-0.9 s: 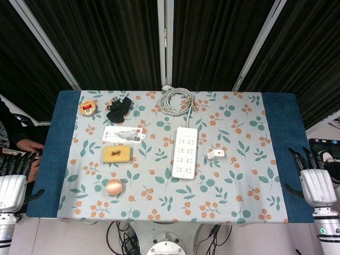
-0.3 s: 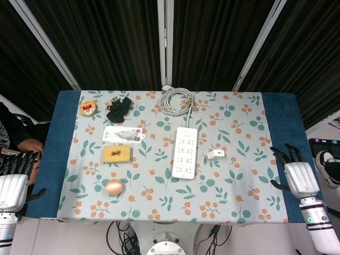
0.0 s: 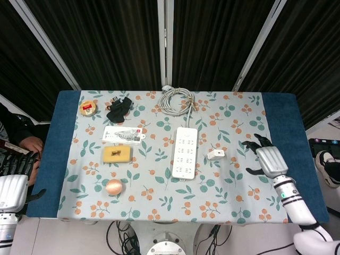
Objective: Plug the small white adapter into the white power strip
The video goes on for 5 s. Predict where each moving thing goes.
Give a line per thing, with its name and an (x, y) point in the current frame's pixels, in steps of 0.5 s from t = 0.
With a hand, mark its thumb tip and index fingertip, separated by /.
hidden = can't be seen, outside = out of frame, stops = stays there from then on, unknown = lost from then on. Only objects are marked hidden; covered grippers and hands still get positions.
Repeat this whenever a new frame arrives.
small white adapter: (216, 154) (216, 154) (216, 154) (212, 147) (202, 139) (189, 138) stops
left robot hand: (45, 189)/(38, 152) (45, 189)/(37, 151) (45, 189)/(37, 152) (44, 190)/(36, 153) (44, 191)/(36, 154) (42, 192)/(33, 155) (41, 192)/(33, 155) (41, 192)/(32, 156) (41, 193)/(31, 156) (41, 192)/(31, 156) (43, 192)/(33, 155)
right robot hand: (246, 169)/(242, 143) (224, 160)/(221, 146) (217, 158)/(214, 148) (213, 151)/(211, 142) (204, 143)/(201, 133) (189, 143)/(187, 132) (189, 143)/(187, 133) (188, 144)/(186, 134) (189, 145)/(186, 133) (190, 146)/(184, 130) (190, 143)/(187, 130)
human hand on the left: (39, 161)/(38, 167) (38, 160)/(39, 166) (37, 159)/(39, 165) (38, 158)/(39, 163) (38, 156)/(39, 162) (37, 156)/(38, 161) (37, 155)/(38, 159) (36, 155)/(38, 158) (33, 156)/(39, 156) (35, 155)/(39, 156) (32, 153)/(35, 156)
human hand on the right: (34, 152)/(40, 156) (33, 151)/(40, 156) (33, 150)/(39, 156) (30, 149)/(35, 152) (27, 148)/(32, 152) (25, 148)/(32, 152) (24, 148)/(30, 151) (24, 148)/(30, 151) (24, 150)/(31, 153) (23, 148)/(34, 152) (20, 147)/(28, 151)

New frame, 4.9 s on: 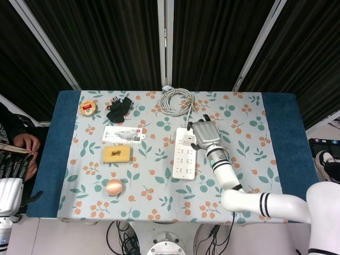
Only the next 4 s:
right robot hand: (191, 144)/(188, 130) (185, 139)/(184, 133) (177, 141)/(176, 138) (173, 141)/(172, 138) (170, 140)/(170, 138) (168, 141)/(168, 138) (171, 140)/(170, 137) (192, 140)/(192, 132) (246, 154)/(246, 127)
human hand on the left: (35, 154)/(37, 156) (23, 151)/(27, 154) (22, 150)/(25, 154) (18, 153)/(23, 156) (13, 153)/(22, 153) (7, 153)/(19, 150) (3, 153)/(15, 150) (2, 152)/(12, 150) (4, 152)/(13, 154)
human hand on the right: (22, 148)/(29, 151) (14, 145)/(21, 149) (13, 145)/(20, 149) (14, 145)/(22, 150) (13, 145)/(20, 149) (13, 146)/(19, 151) (14, 148)/(20, 154) (12, 148)/(16, 154) (11, 148)/(15, 154)

